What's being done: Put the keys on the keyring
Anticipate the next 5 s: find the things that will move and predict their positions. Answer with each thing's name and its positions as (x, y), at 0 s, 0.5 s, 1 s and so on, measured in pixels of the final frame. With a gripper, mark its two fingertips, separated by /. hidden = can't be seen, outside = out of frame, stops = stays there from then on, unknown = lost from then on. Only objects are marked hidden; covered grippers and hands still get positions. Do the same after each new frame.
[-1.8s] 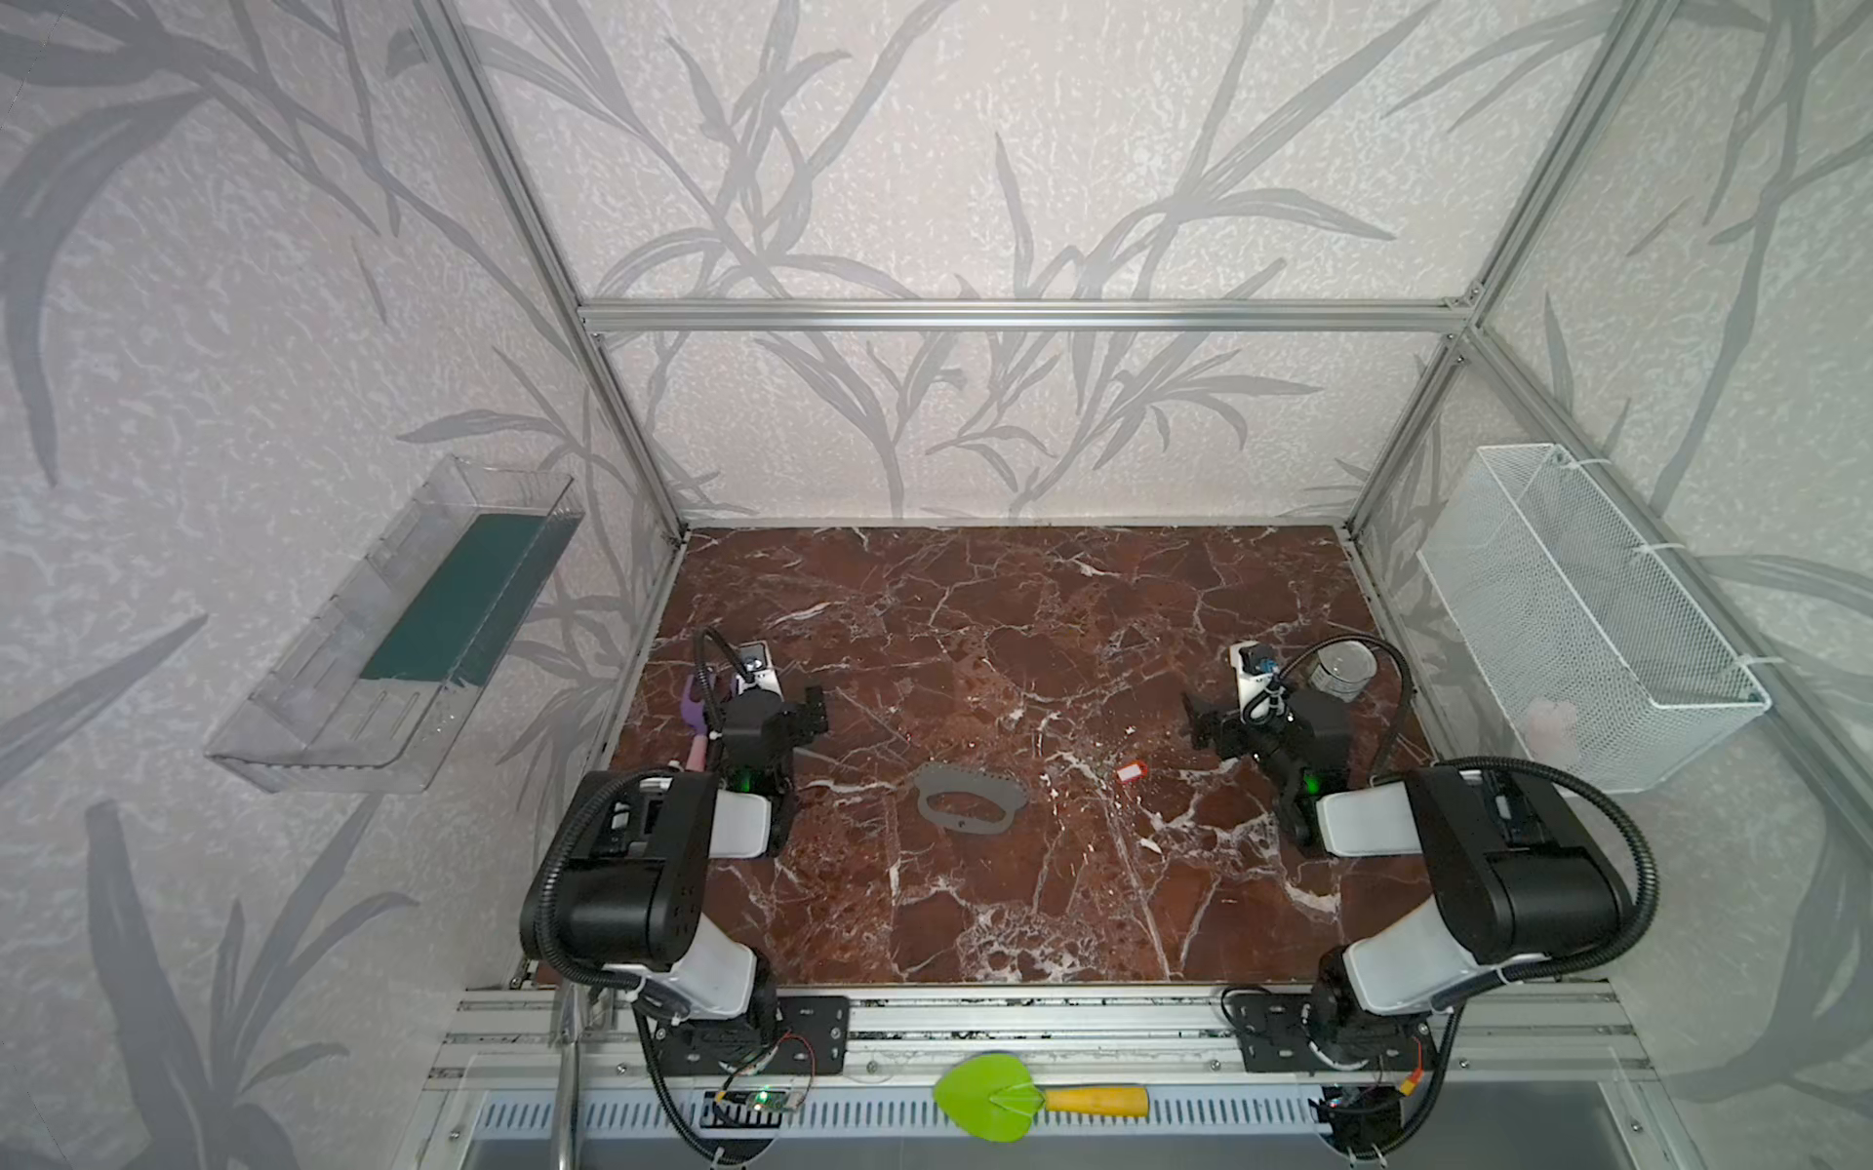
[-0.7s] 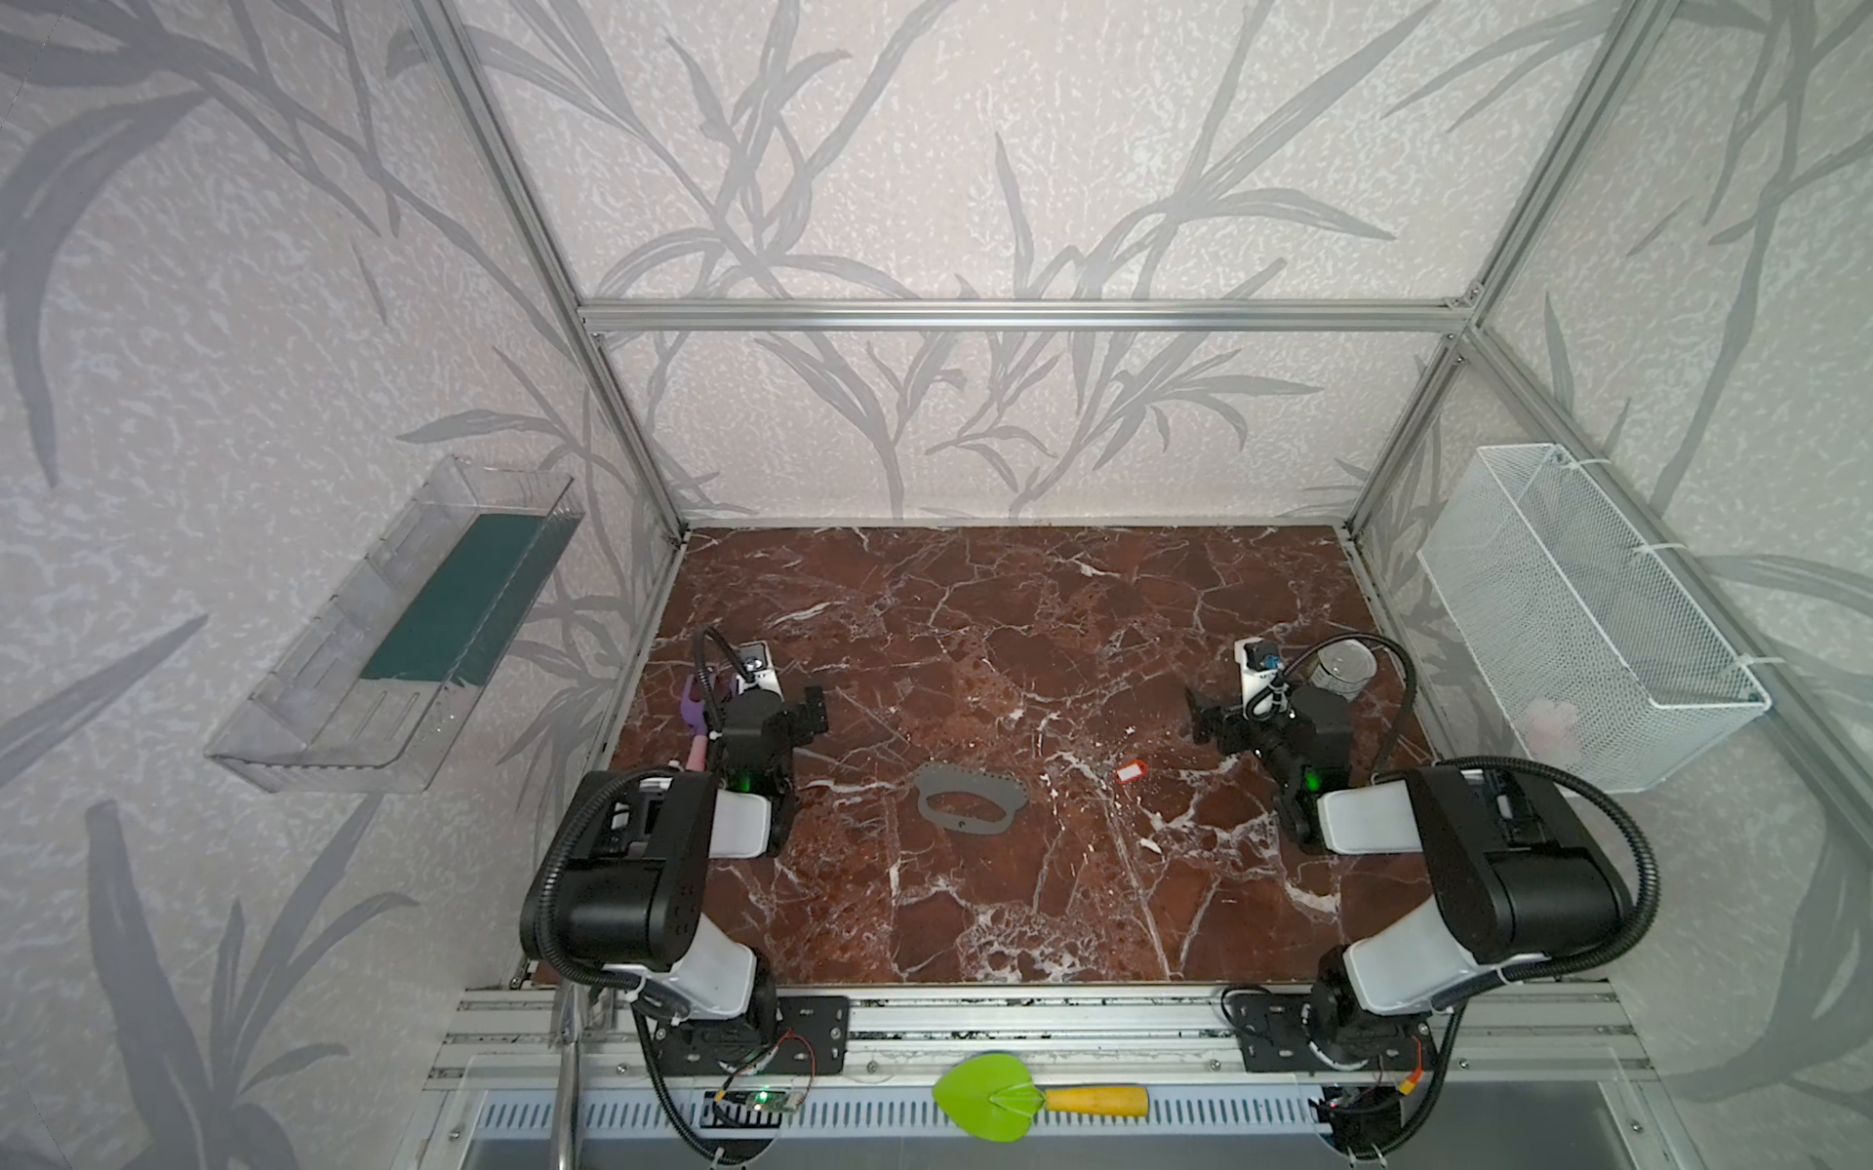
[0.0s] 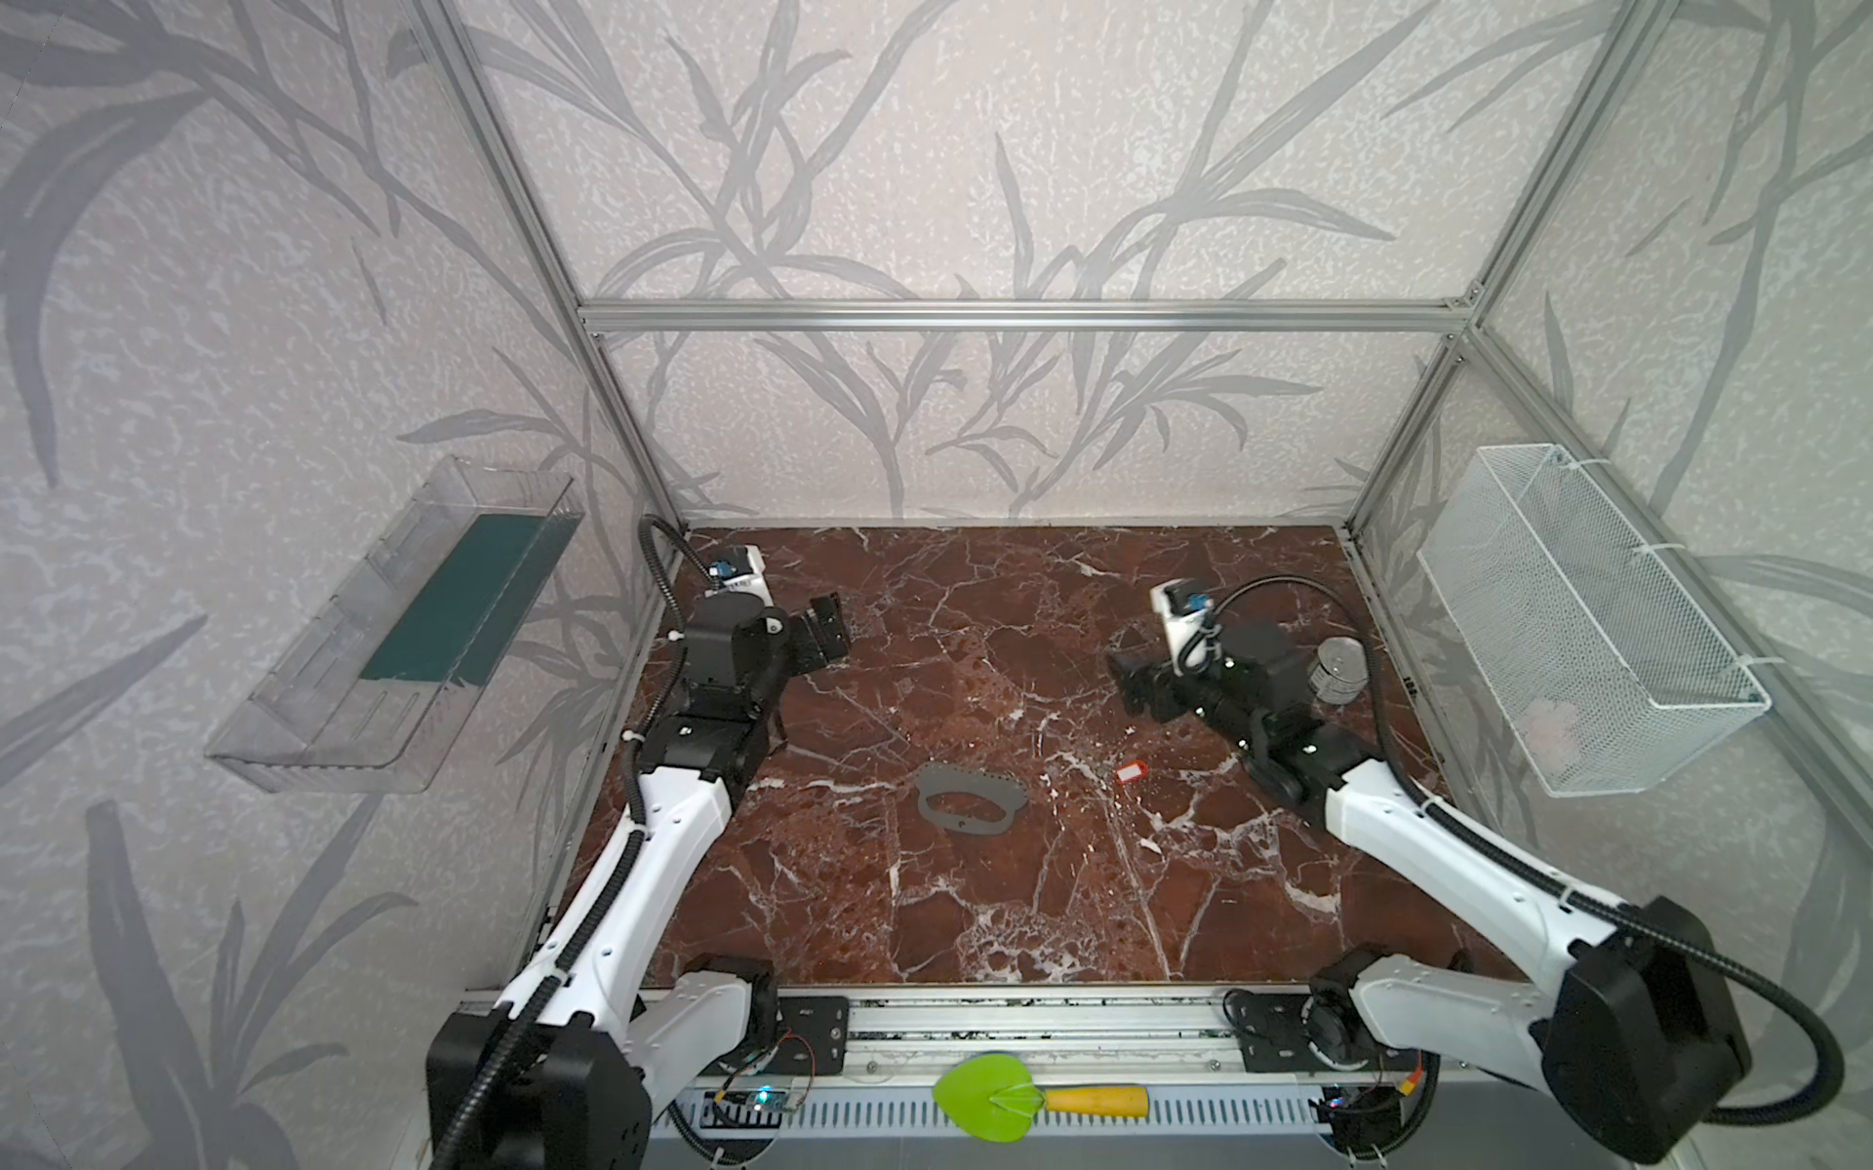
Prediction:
grey metal keyring plate: (969, 796) (969, 796) (969, 796) (969, 796) (969, 796) (969, 796) (969, 796) (969, 796) (970, 792) (973, 779) (991, 733)
left gripper: (837, 597)/(846, 641) (852, 643)/(863, 690) (881, 686)/(885, 725) (910, 729)/(906, 759) (932, 745)/(918, 768) (951, 755)/(928, 769) (949, 758)/(928, 770) (947, 762)/(928, 772) (947, 758)/(931, 766) (957, 739)/(944, 746) (989, 682)/(981, 690)
right gripper: (1109, 658)/(1127, 708) (1051, 778)/(1077, 816) (1024, 769)/(1048, 805) (997, 759)/(1018, 795) (1012, 751)/(1031, 785) (1036, 743)/(1054, 775) (1037, 743)/(1055, 776) (1038, 743)/(1056, 777) (1040, 742)/(1059, 778) (1040, 735)/(1062, 773) (1033, 707)/(1063, 739)

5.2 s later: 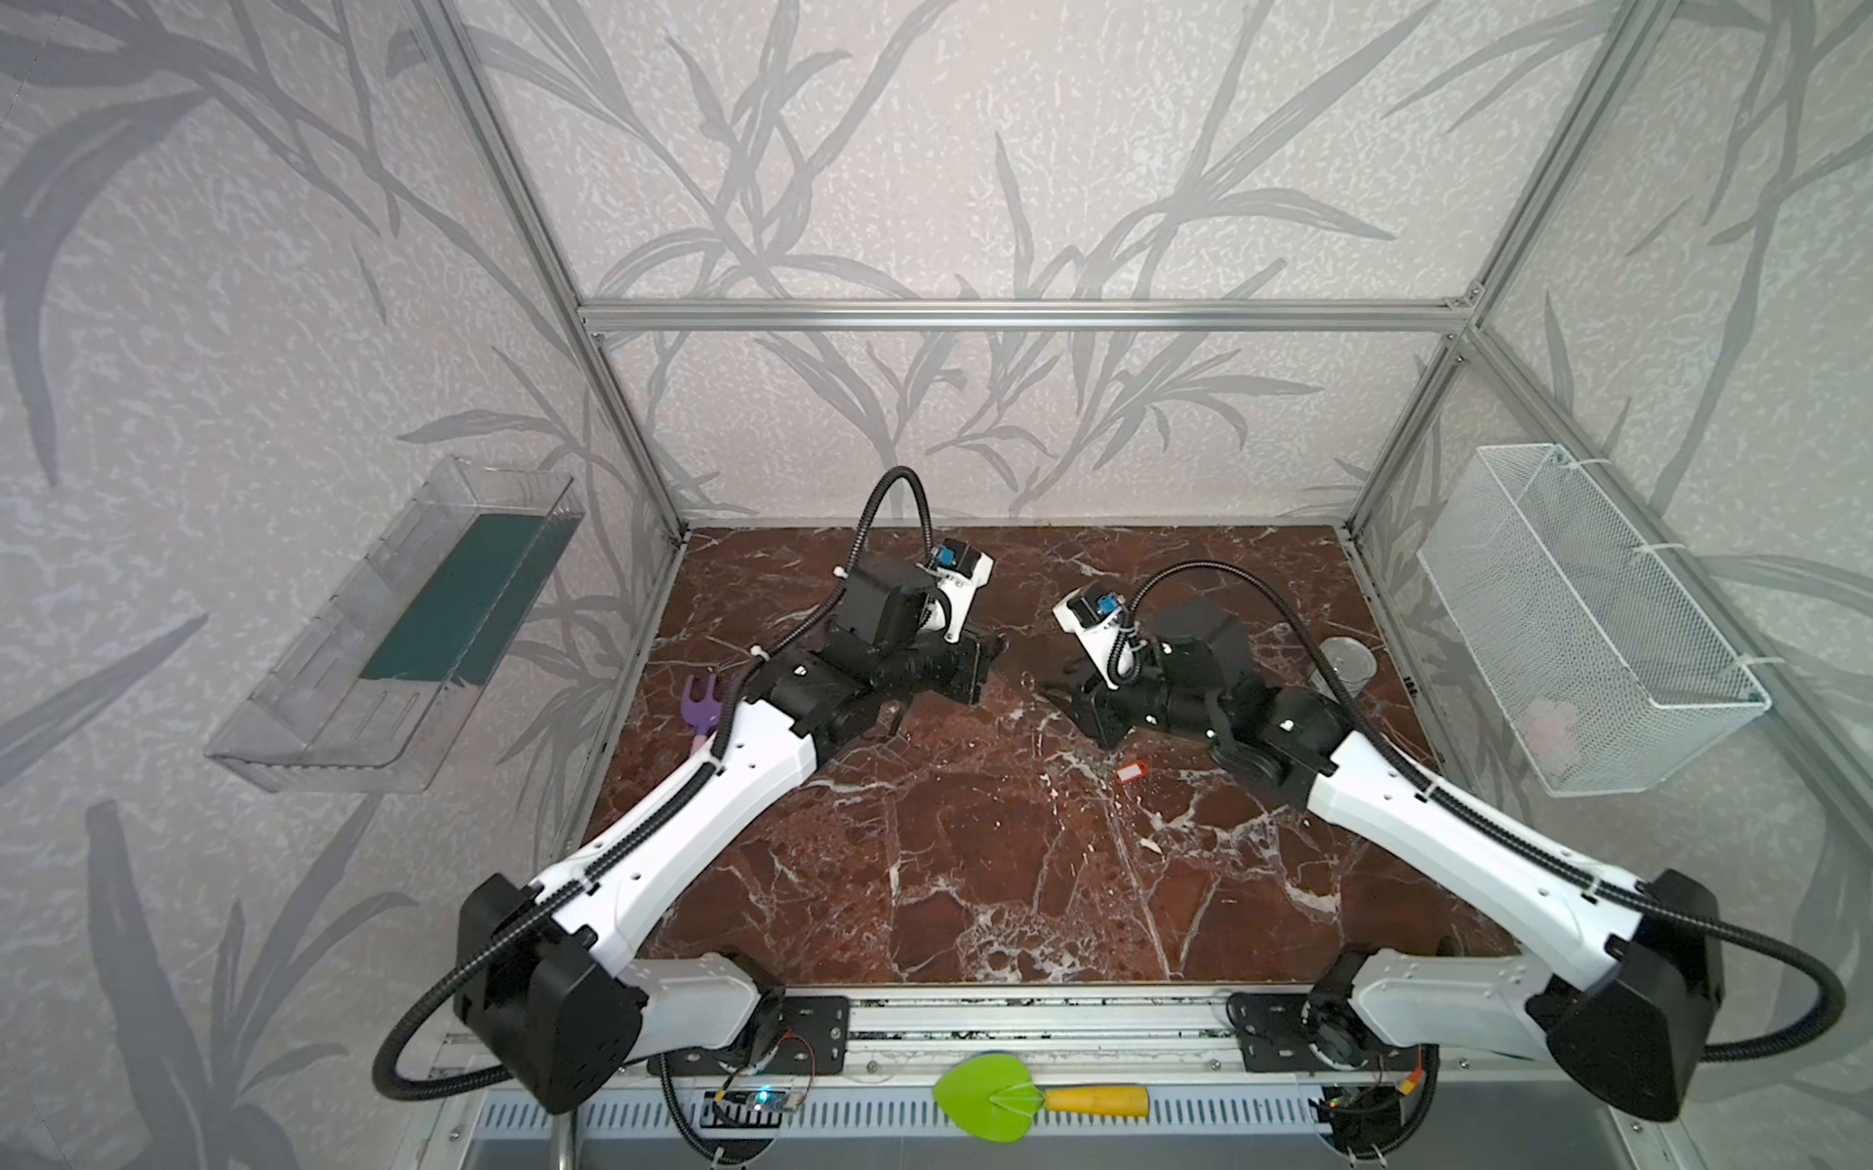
grey metal keyring plate: (1013, 708) (1042, 720) (1057, 725) (1059, 725) (1061, 725) (1063, 726) (1064, 729) (1065, 734) (1063, 748) stops
left gripper: (1007, 641)/(1001, 649) (1039, 658)/(1036, 664) (1054, 673)/(1054, 679) (1058, 671)/(1058, 678) (1062, 669)/(1062, 677) (1064, 666)/(1064, 678) (1060, 663)/(1060, 688) (1052, 666)/(1052, 697) (1039, 687)/(1037, 706) (1055, 699)/(1055, 722) (1064, 701)/(1062, 717)
right gripper: (1039, 687)/(1071, 714) (1077, 661)/(1068, 690) (1095, 667)/(1089, 696) (1086, 669)/(1082, 692) (1078, 671)/(1076, 688) (1071, 673)/(1071, 684) (1069, 675)/(1069, 684) (1067, 682)/(1068, 690) (1063, 708)/(1066, 717) stops

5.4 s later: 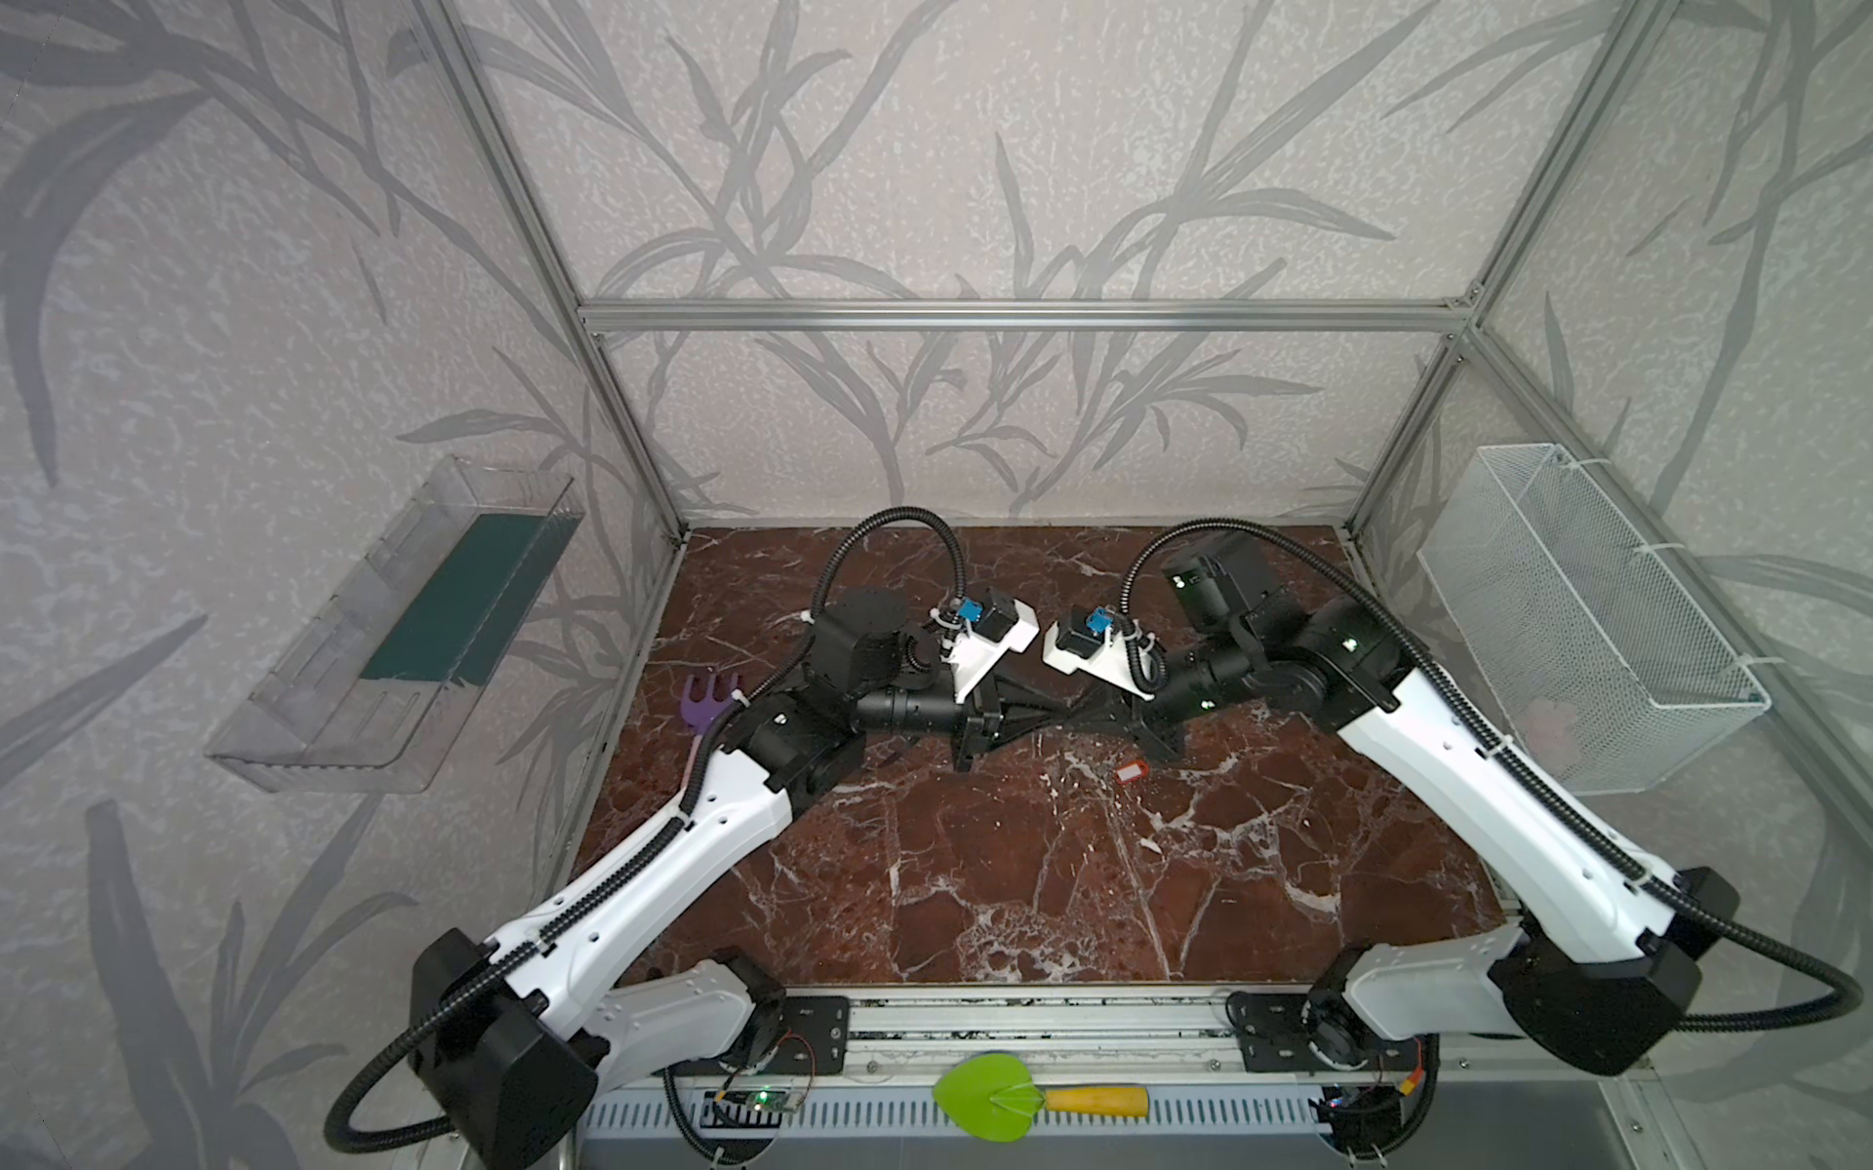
left gripper: (1071, 702)/(1068, 714) (1073, 691)/(1071, 701) (1075, 679)/(1074, 689) (1079, 669)/(1079, 678) (1083, 664)/(1083, 676) (1051, 670)/(1058, 690) (1050, 687)/(1058, 707) (1068, 711)/(1074, 725) stops
right gripper: (1065, 711)/(1068, 720) (1073, 698)/(1073, 711) (1080, 686)/(1079, 703) (1084, 675)/(1082, 693) (1077, 676)/(1077, 684) (1079, 686)/(1081, 695) (1078, 692)/(1081, 701) stops

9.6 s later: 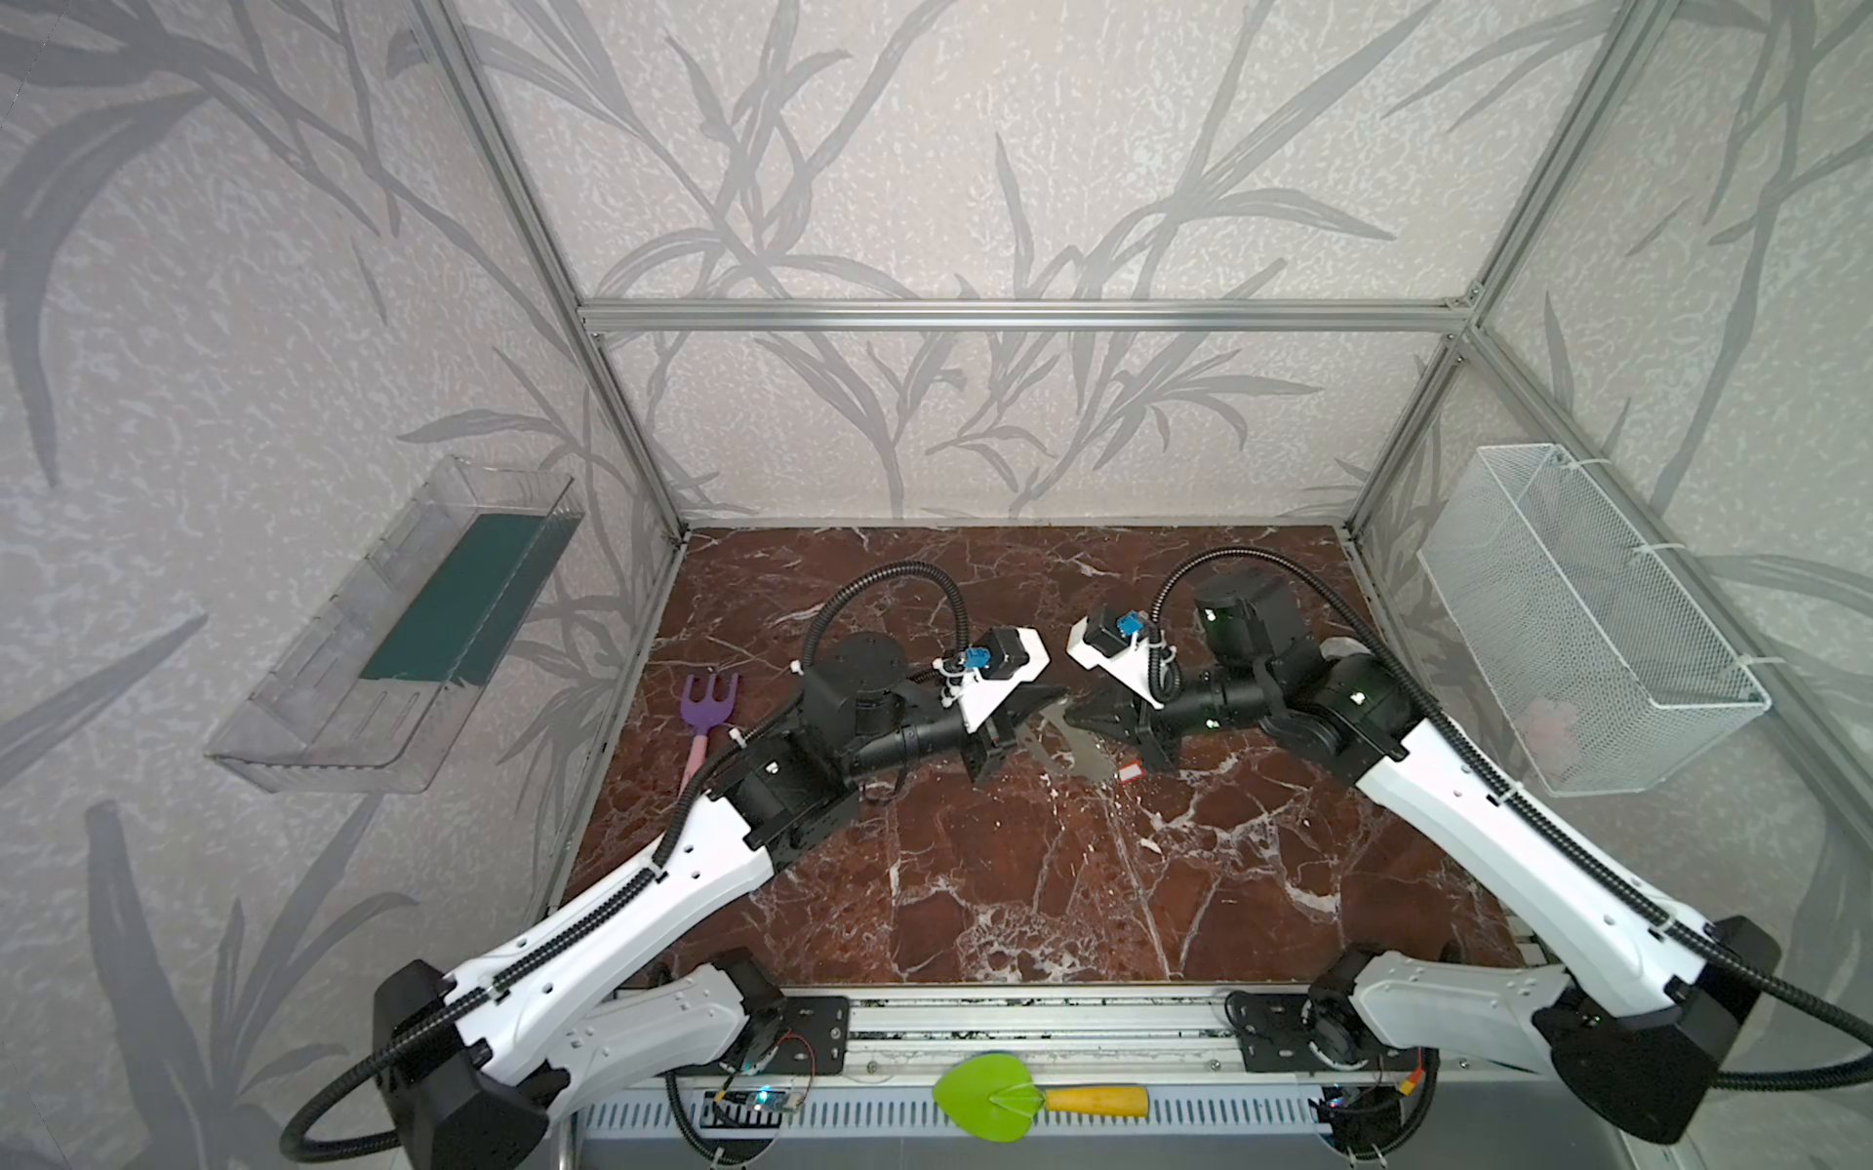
grey metal keyring plate: (1068, 743) (1077, 741) (1083, 739) (1086, 731) (1086, 719) (1086, 707) (1080, 690) (1072, 679) (1068, 669) (1066, 657) (1062, 645)
right gripper: (1062, 714)/(1065, 722) (1067, 714)/(1070, 722) (1072, 712)/(1074, 721) (1075, 703)/(1078, 712) (1078, 698)/(1081, 707) (1082, 694)/(1085, 703) (1085, 687)/(1088, 695) (1080, 682)/(1083, 691) (1071, 667)/(1074, 676) (1071, 636)/(1072, 644) (1067, 616)/(1067, 625)

